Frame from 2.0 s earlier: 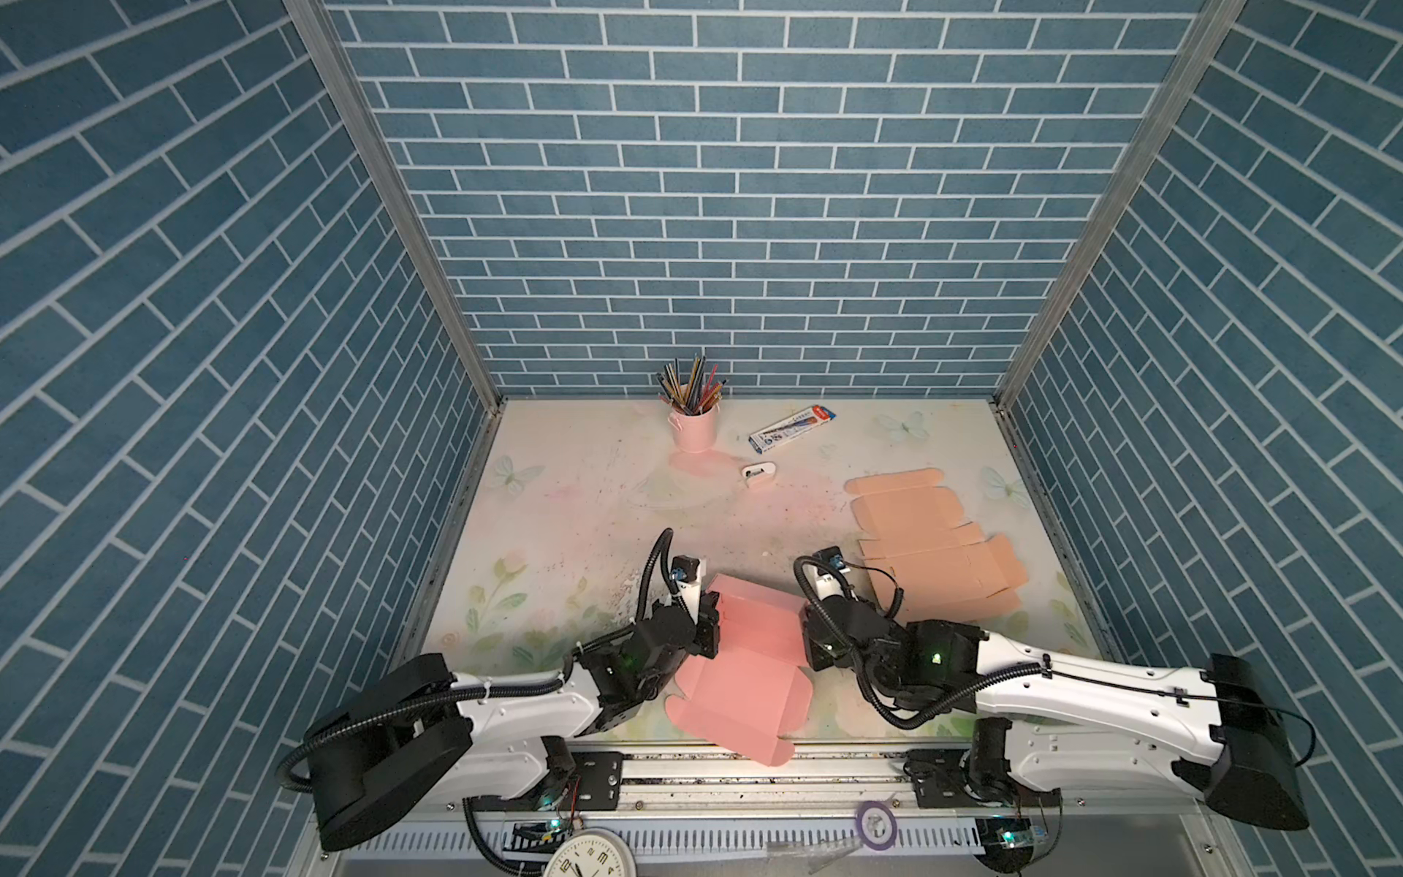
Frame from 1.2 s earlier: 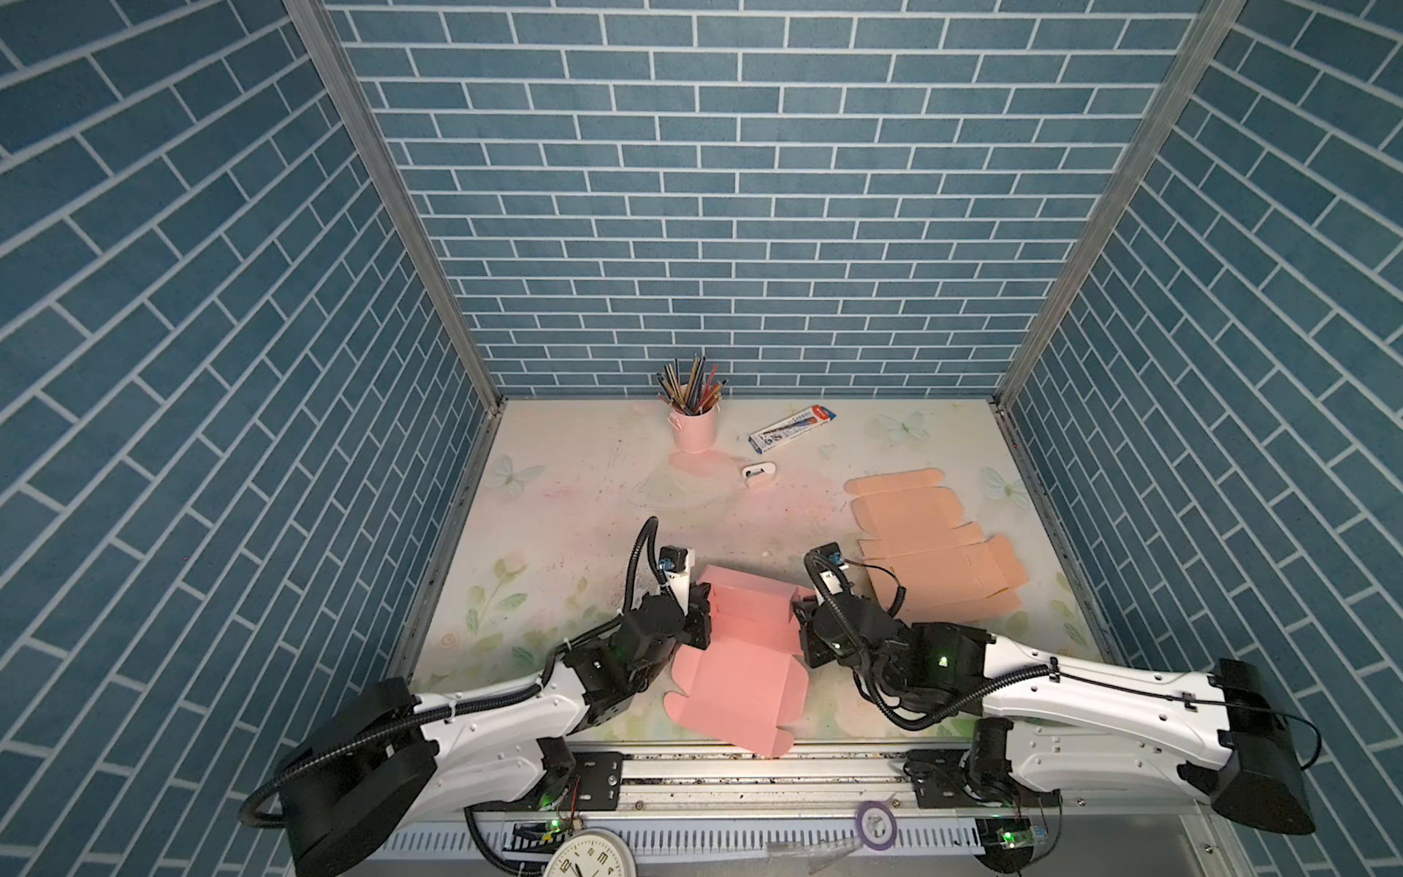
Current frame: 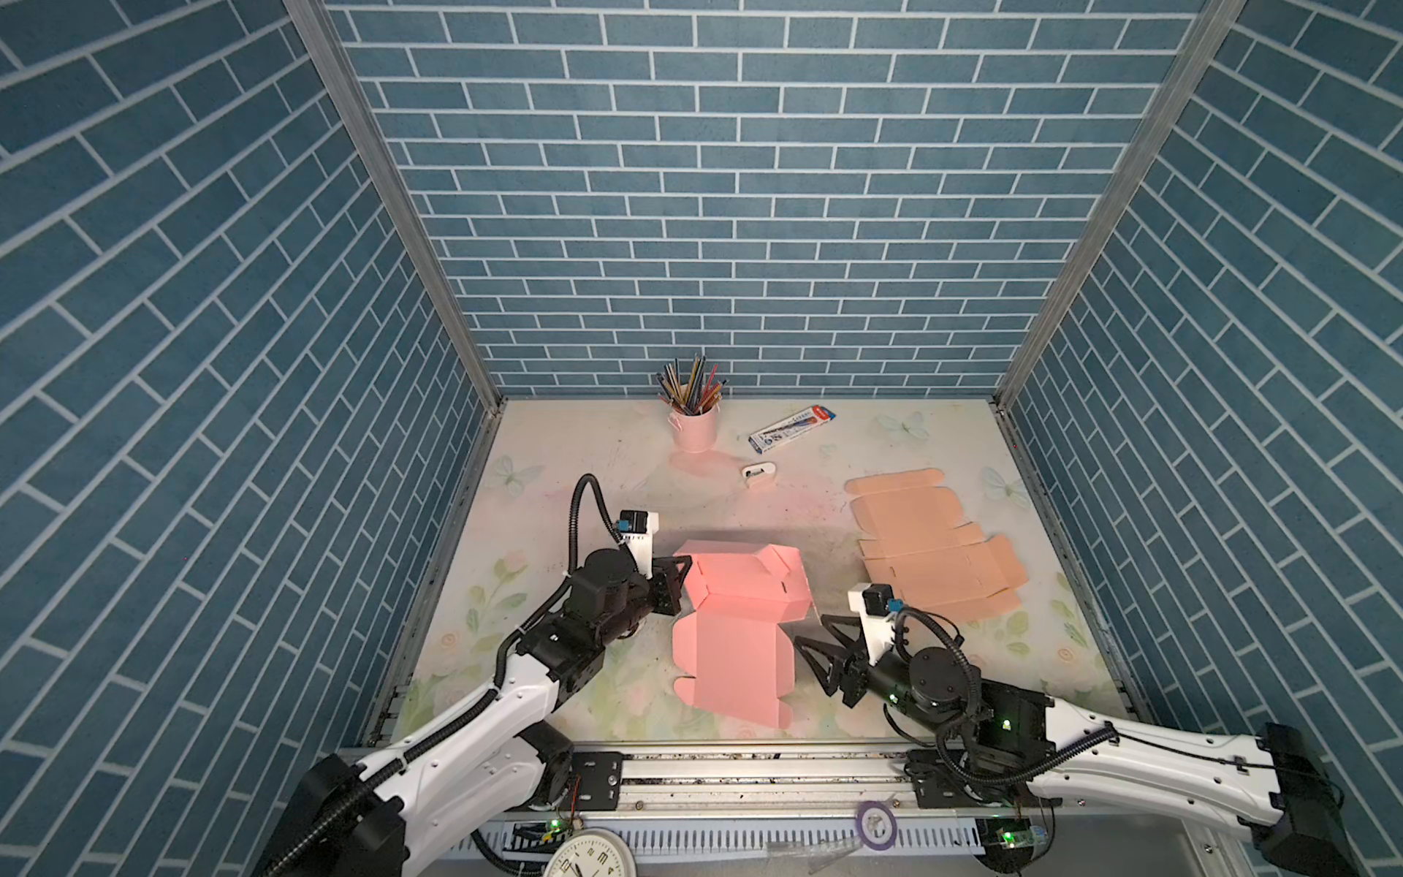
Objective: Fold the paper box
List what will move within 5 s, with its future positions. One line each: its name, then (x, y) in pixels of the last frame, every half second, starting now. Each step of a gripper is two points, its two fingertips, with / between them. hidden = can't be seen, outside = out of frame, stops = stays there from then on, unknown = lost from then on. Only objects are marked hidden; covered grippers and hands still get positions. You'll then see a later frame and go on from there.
pink paper box: (739, 625) (743, 627) (745, 629) (748, 631) (746, 630) (743, 629) (735, 638) (731, 647) stops
robot's right gripper: (797, 640)/(820, 621) (810, 631)/(824, 616) (803, 624)/(817, 609) (795, 617)/(809, 603) (793, 617)/(808, 603) (805, 635)/(819, 620) (830, 631)/(846, 617) (813, 622)/(831, 608) (800, 625)/(816, 611) (782, 621)/(797, 608) (757, 612)/(775, 601)

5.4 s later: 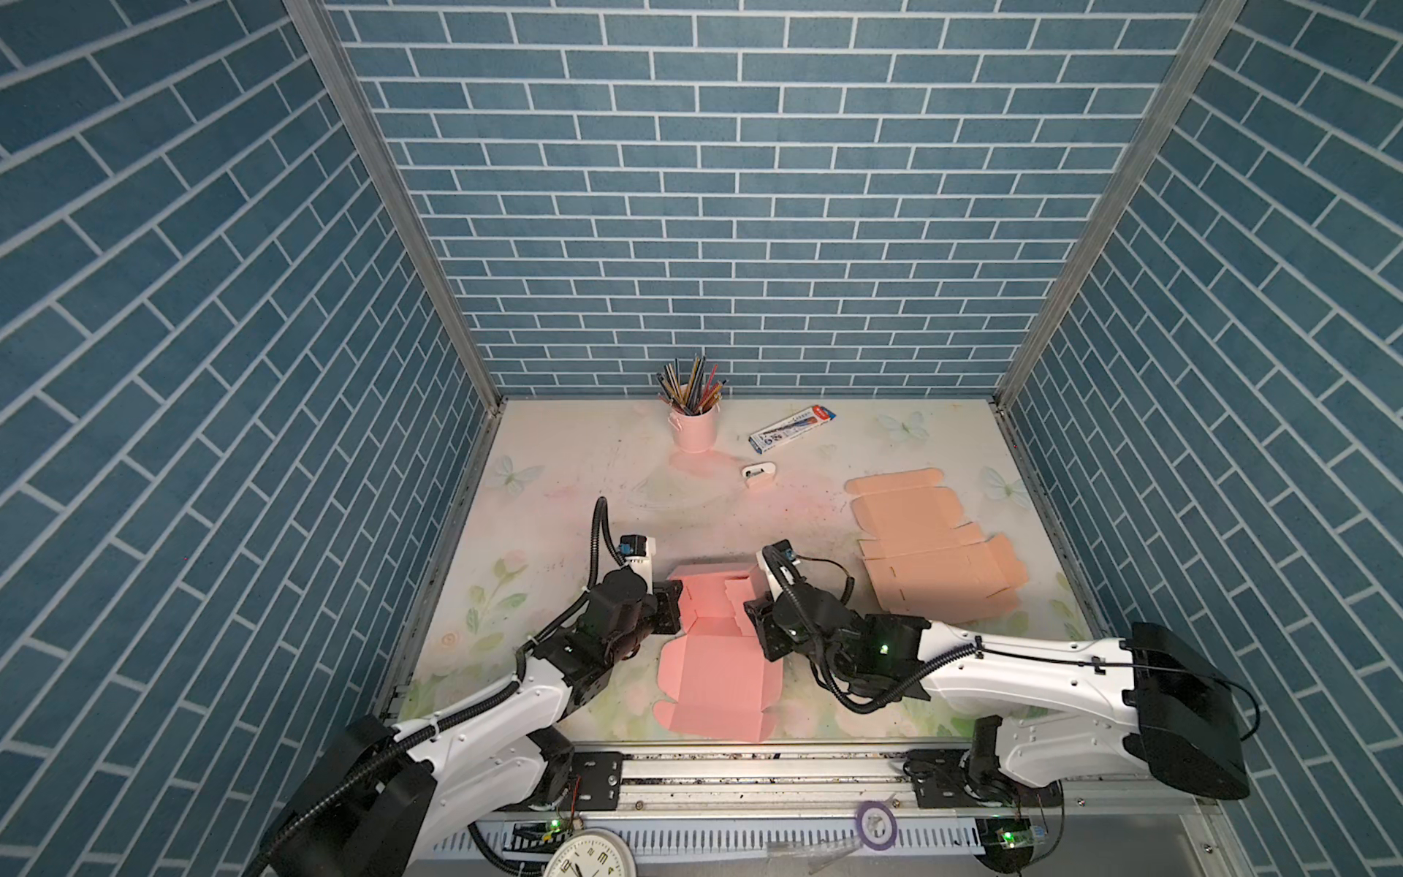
robot's left gripper: (679, 585)/(682, 585) (680, 585)/(683, 584) (683, 587)/(685, 587) (686, 590)/(689, 590) (693, 591)/(696, 591) (694, 593)/(697, 593) (698, 592)/(701, 592) (695, 586)/(698, 587) (699, 579)/(703, 580) (706, 582)/(709, 583) (718, 591)/(720, 593)
robot's right gripper: (745, 606)/(765, 597) (748, 597)/(765, 590) (757, 593)/(771, 586) (771, 586)/(776, 584) (777, 584)/(781, 582) (781, 583)/(784, 583) (778, 590)/(790, 586) (767, 596)/(799, 588) stops

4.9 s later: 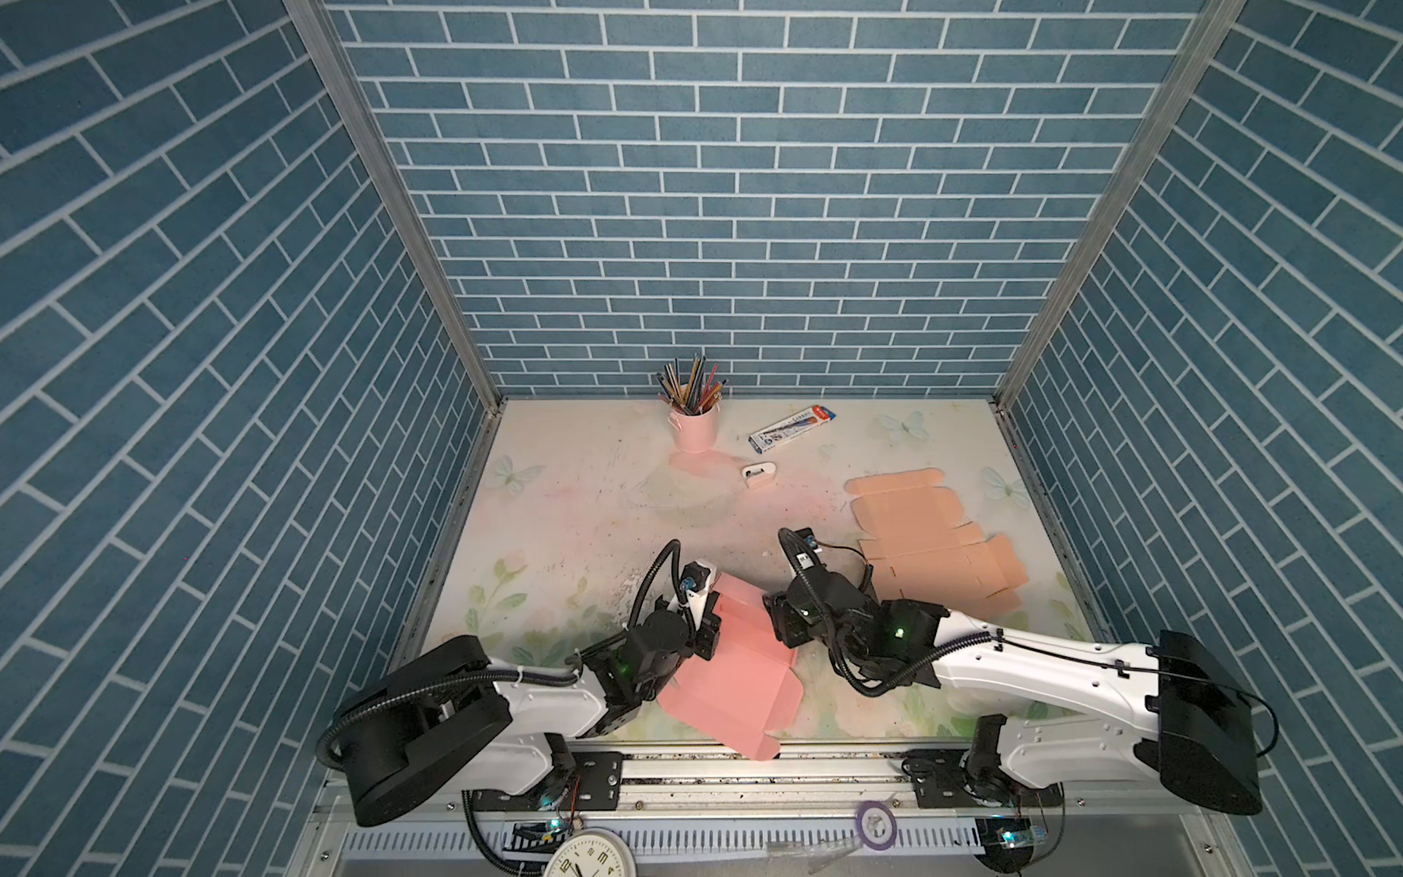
pink paper box: (737, 664) (748, 671) (748, 671) (758, 664) (762, 664) (765, 664) (762, 659) (760, 654) (760, 648) (768, 636) (768, 629)
robot's left gripper: (716, 589)/(719, 591) (727, 603)/(732, 606) (727, 602)/(734, 606) (739, 591)/(742, 593) (740, 588)/(747, 593) (734, 595)/(752, 606) (734, 627)/(754, 638) (714, 616)/(739, 625) (674, 611)/(710, 614) (674, 630)/(710, 630) (688, 651)/(718, 648)
robot's right gripper: (766, 597)/(796, 587) (761, 601)/(792, 590) (765, 611)/(796, 598) (772, 614)/(804, 599) (773, 605)/(804, 589) (770, 612)/(800, 596) (777, 606)/(799, 594) (791, 604)/(811, 596) (818, 611)/(836, 605) (837, 621)/(854, 617) (837, 627)/(852, 624)

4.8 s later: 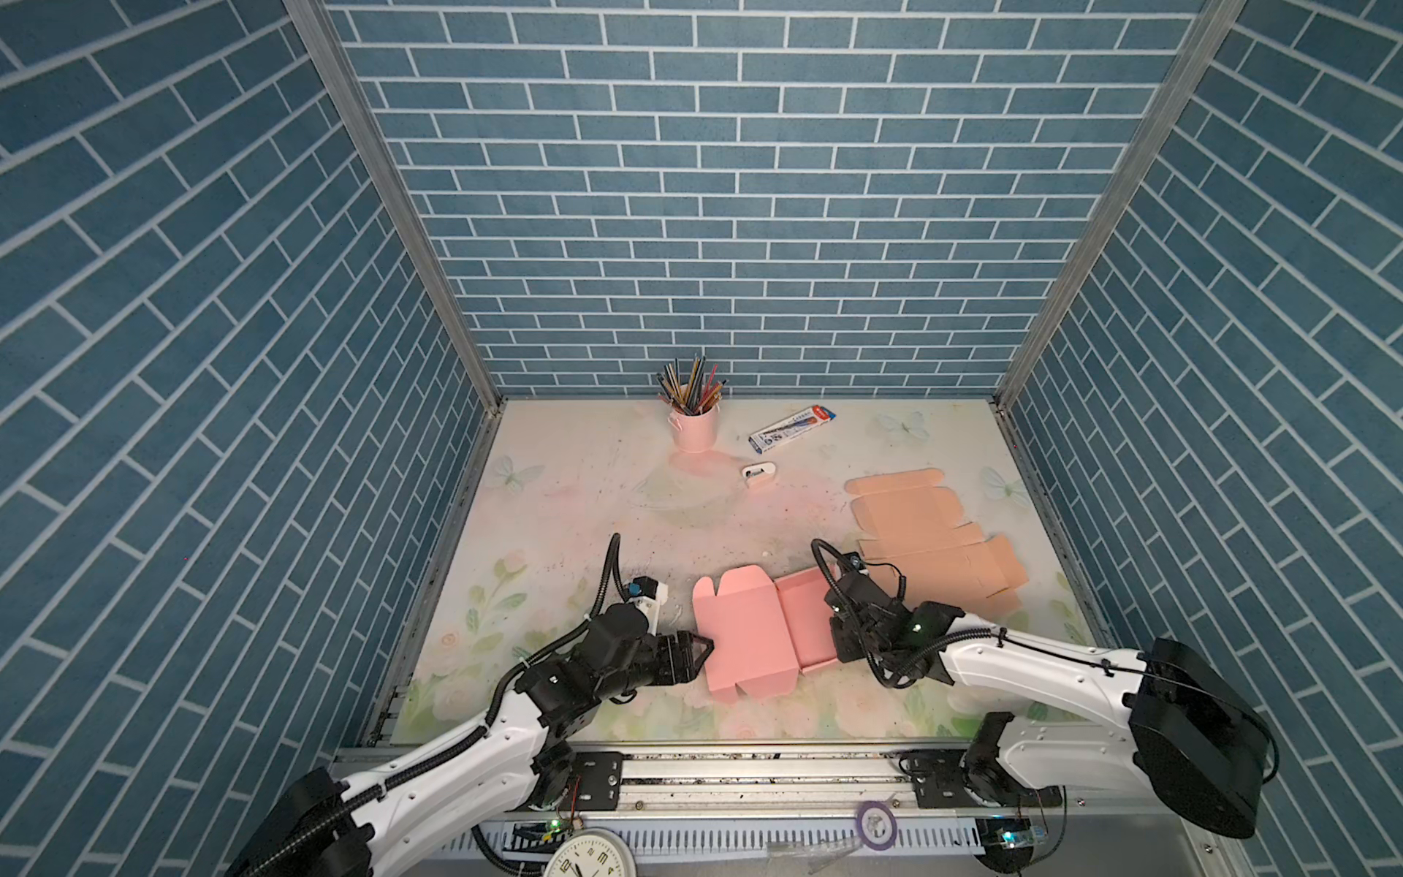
robot's left gripper: (679, 647)/(712, 645) (699, 651)/(723, 647) (713, 636)/(723, 634) (719, 627)/(721, 627) (729, 609)/(730, 609) (730, 607)/(732, 608) (728, 611)/(730, 612) (727, 610)/(728, 611) (726, 611)/(727, 612) (723, 609)/(725, 610) (705, 588)/(728, 600)
robot's right gripper: (838, 625)/(854, 621) (834, 627)/(847, 624) (826, 627)/(844, 623) (834, 631)/(859, 625) (811, 626)/(838, 611) (789, 601)/(821, 576) (789, 561)/(823, 531) (769, 581)/(796, 548) (770, 583)/(786, 561) (774, 582)/(781, 572) (786, 572)/(787, 572)

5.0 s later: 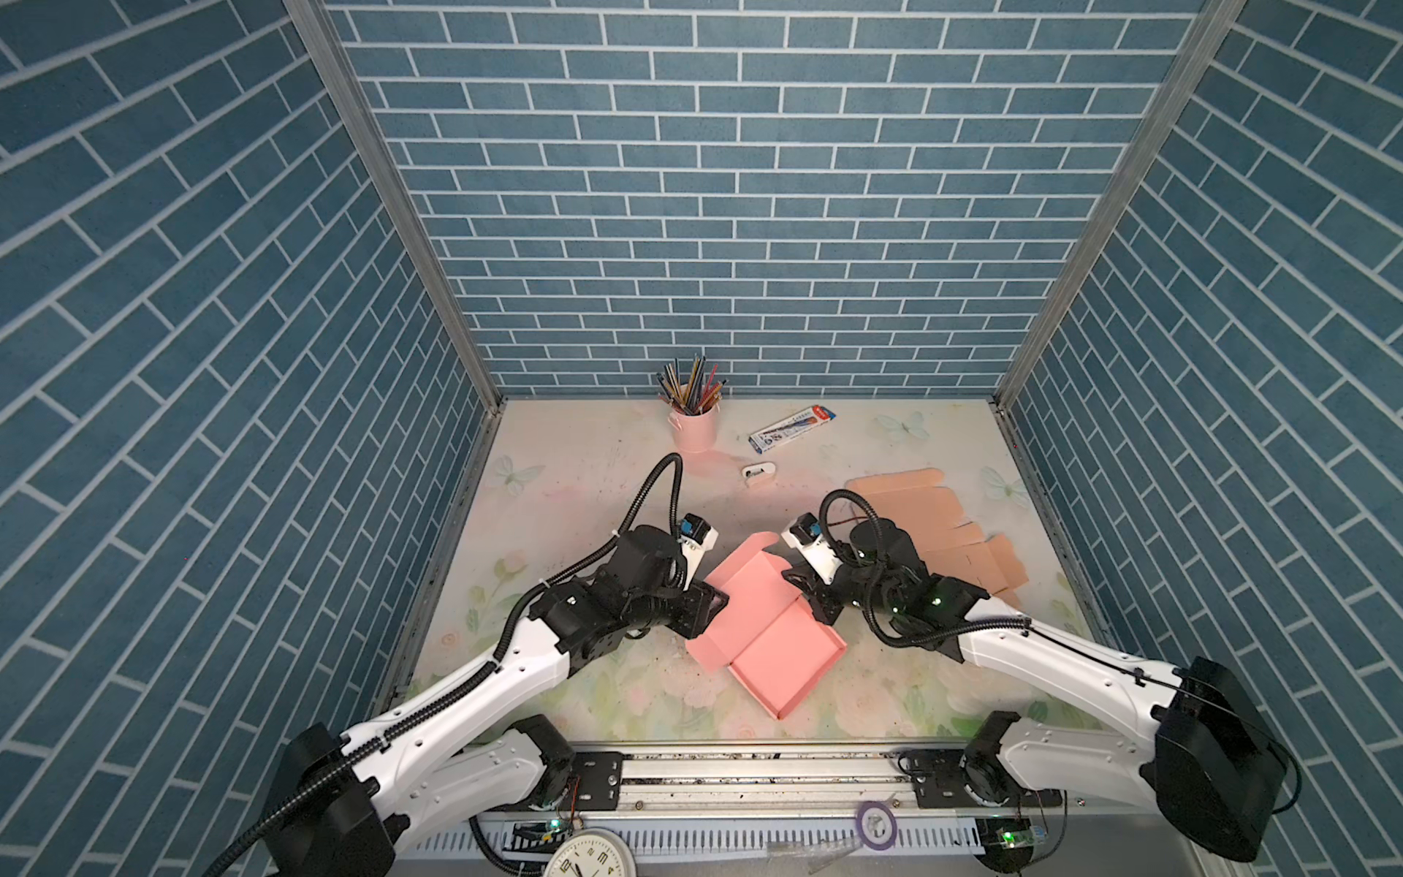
pink paper box: (767, 627) (767, 614) (768, 612) (769, 609) (769, 607) (767, 602) (764, 600) (763, 598) (763, 596) (763, 592) (765, 578)
robot's left gripper: (708, 590)/(727, 600) (682, 597)/(716, 605) (697, 604)/(714, 608) (707, 605)/(710, 606) (708, 606)/(709, 606) (707, 604)/(708, 605) (707, 604)/(707, 605) (706, 604)/(707, 605) (707, 604)/(707, 604) (701, 590)/(702, 590) (704, 557)/(704, 557)
robot's right gripper: (784, 573)/(785, 572) (803, 573)/(803, 573) (808, 571)/(808, 570) (807, 570)/(808, 569) (803, 570)/(810, 564) (797, 559)/(803, 553) (796, 553)/(798, 551) stops

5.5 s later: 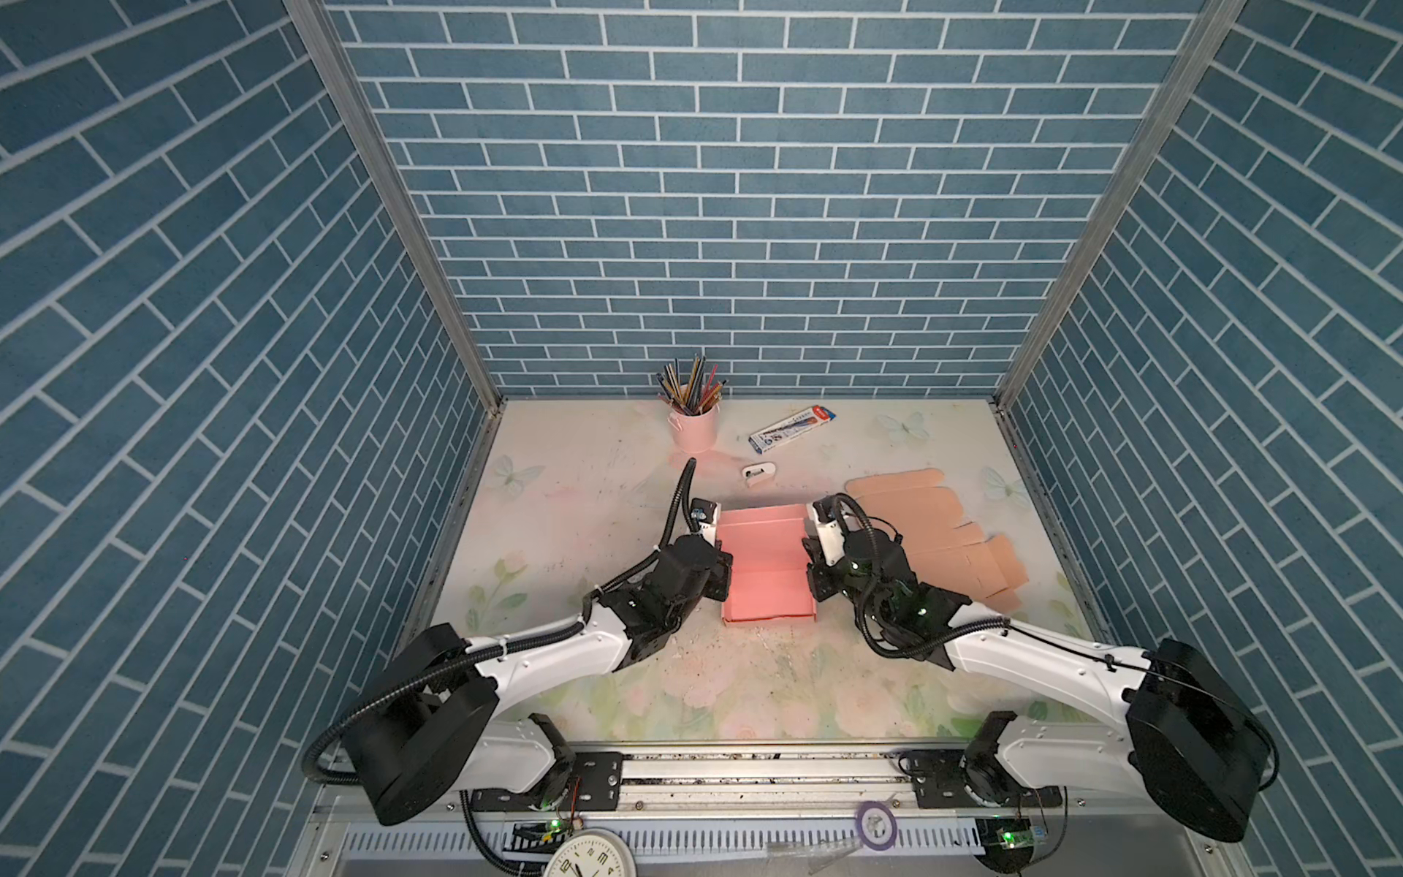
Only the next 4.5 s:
pink paper box: (767, 563) (777, 577) (782, 585) stops
robot's left gripper: (720, 544)/(721, 544) (732, 561)/(733, 561) (736, 572)/(737, 572) (740, 580)/(740, 580) (741, 583)/(742, 584) (735, 590)/(756, 599) (720, 607)/(765, 632) (715, 584)/(761, 606) (708, 564)/(752, 577) (719, 562)/(761, 573)
robot's right gripper: (803, 542)/(805, 540) (812, 561)/(816, 558) (817, 571)/(822, 569) (821, 580)/(827, 576) (830, 588)/(838, 584) (835, 588)/(845, 583) (816, 562)/(827, 554) (818, 544)/(831, 538) (808, 554)/(820, 549) (806, 578)/(818, 573)

